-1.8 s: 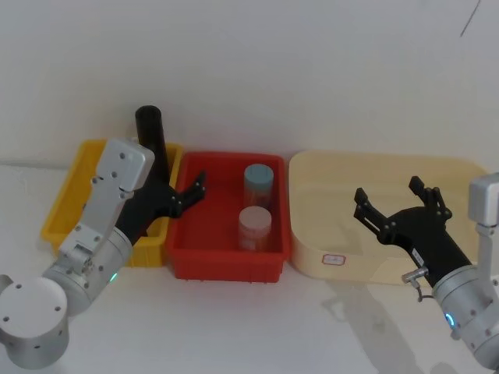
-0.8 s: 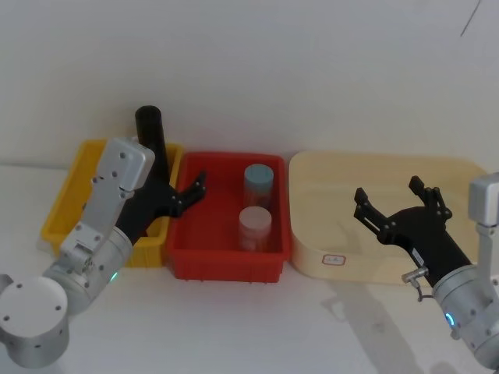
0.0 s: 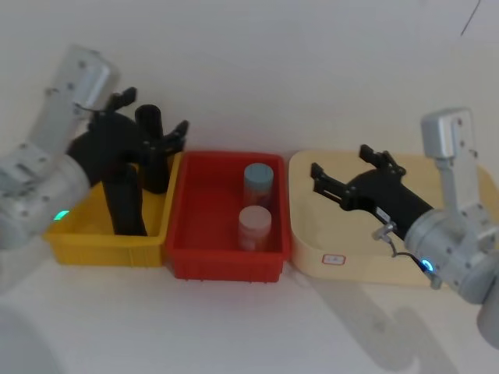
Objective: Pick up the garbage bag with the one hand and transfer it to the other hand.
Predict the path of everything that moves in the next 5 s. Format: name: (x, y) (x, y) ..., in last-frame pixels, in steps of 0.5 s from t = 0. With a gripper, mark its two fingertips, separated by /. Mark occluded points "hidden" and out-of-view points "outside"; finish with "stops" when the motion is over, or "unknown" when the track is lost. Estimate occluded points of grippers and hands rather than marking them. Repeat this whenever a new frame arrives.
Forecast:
left gripper: (133, 93)/(185, 125) (86, 127)/(134, 165) (71, 154)/(112, 197) (76, 162)/(116, 203) (84, 163)/(124, 199) (99, 169)/(139, 195) (110, 172)/(148, 195) (119, 175)/(155, 196) stops
right gripper: (315, 167)/(363, 149) (275, 170)/(322, 151) (248, 182)/(294, 164) (233, 194)/(277, 178) (227, 199)/(269, 183) (225, 201)/(267, 185) (227, 207)/(267, 192) (228, 214)/(267, 200) (231, 219)/(269, 204) stops

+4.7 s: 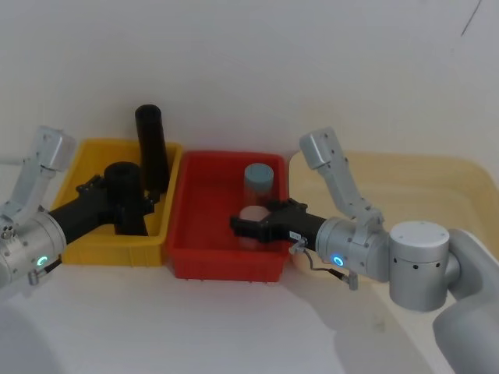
black garbage bag roll: (126, 201) (126, 201) (126, 201) (126, 201) (126, 201) (126, 201) (130, 188) (135, 171) (140, 154) (200, 98) (279, 104)
jar with pink lid: (254, 228) (253, 228) (253, 228) (253, 228) (249, 230) (248, 230) (250, 222) (253, 212) (256, 201) (306, 142) (373, 136)
left gripper: (120, 175)/(157, 196) (120, 175)/(157, 196) (120, 175)/(157, 196) (120, 175)/(157, 196) (120, 175)/(157, 196) (122, 175)/(155, 194) (125, 161)/(157, 179) (128, 142)/(159, 159) (131, 124)/(161, 140) (189, 68)/(223, 80) (275, 74)/(303, 88)
right gripper: (232, 221)/(270, 205) (230, 220)/(268, 203) (229, 221)/(267, 203) (230, 227)/(266, 207) (232, 228)/(263, 211) (233, 226)/(261, 212) (236, 216)/(263, 201) (239, 204)/(267, 187) (242, 192)/(271, 173) (293, 133)/(325, 116) (359, 124)/(395, 111)

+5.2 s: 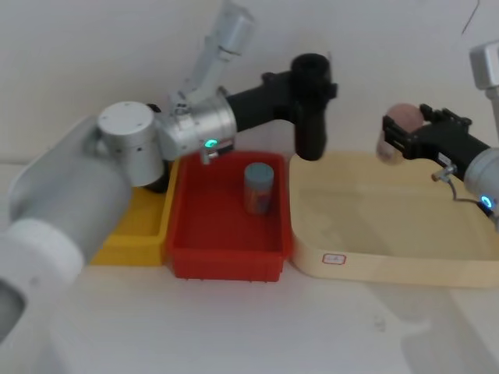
black garbage bag roll: (310, 106) (346, 123) (354, 129) (356, 131) (357, 132) (357, 132) (357, 132) (357, 132) (358, 131) (359, 129) (362, 128)
jar with pink lid: (399, 133) (406, 176) (393, 215) (375, 215) (380, 219) stops
left gripper: (309, 77)/(335, 90) (347, 93)/(372, 109) (355, 98)/(380, 115) (357, 99)/(383, 117) (358, 100)/(384, 118) (358, 100)/(384, 118) (358, 100)/(384, 118) (358, 100)/(384, 118) (358, 100)/(384, 118) (358, 99)/(385, 118) (360, 98)/(384, 124)
right gripper: (386, 121)/(423, 108) (393, 161)/(428, 152) (382, 177)/(430, 166) (368, 181)/(414, 167) (341, 185)/(384, 164) (336, 172)/(381, 153) (339, 162)/(386, 144) (332, 154)/(378, 140) (330, 149)/(370, 136) (333, 147)/(366, 135) (338, 145)/(366, 134)

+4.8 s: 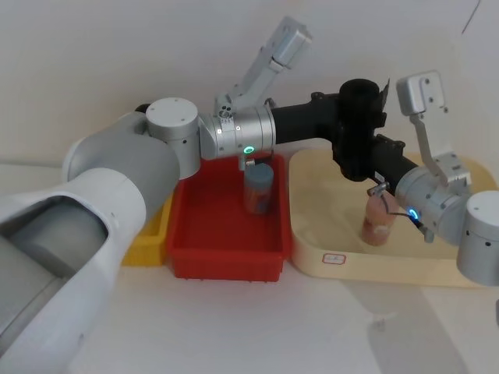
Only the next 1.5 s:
black garbage bag roll: (359, 129) (366, 126) (393, 125) (391, 143)
left gripper: (359, 99)/(385, 118) (361, 96)/(382, 132) stops
right gripper: (335, 146)/(363, 135) (342, 143)/(370, 132) (369, 143)/(397, 133) (371, 143)/(410, 137)

